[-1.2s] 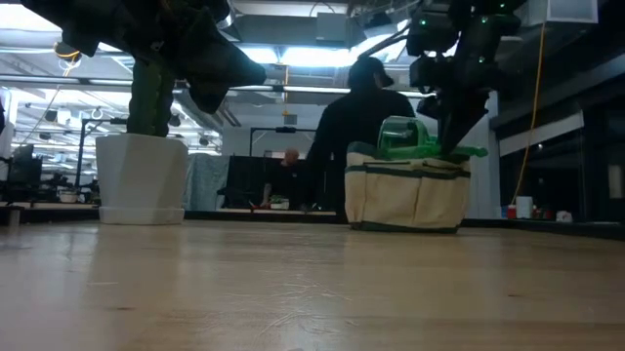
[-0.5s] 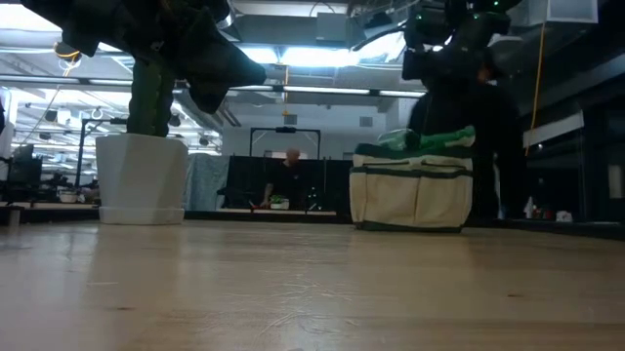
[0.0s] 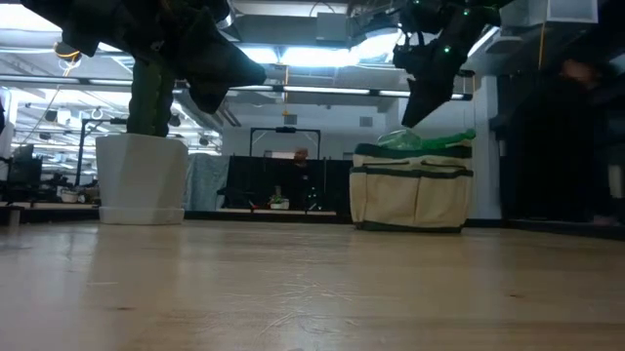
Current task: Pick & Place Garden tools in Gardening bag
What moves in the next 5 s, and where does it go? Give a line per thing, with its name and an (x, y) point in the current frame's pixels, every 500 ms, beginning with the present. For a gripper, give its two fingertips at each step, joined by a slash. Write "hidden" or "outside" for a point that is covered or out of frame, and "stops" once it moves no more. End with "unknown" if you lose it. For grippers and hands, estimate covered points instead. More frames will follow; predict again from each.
green-handled garden tool: (434, 146) (444, 156) stops
robot's right gripper: (405, 115)/(409, 118) (405, 147)/(408, 147) (422, 91)/(424, 99) (413, 72)/(417, 86) (433, 98)/(433, 112) (451, 63)/(443, 76) (466, 45)/(454, 57) stops

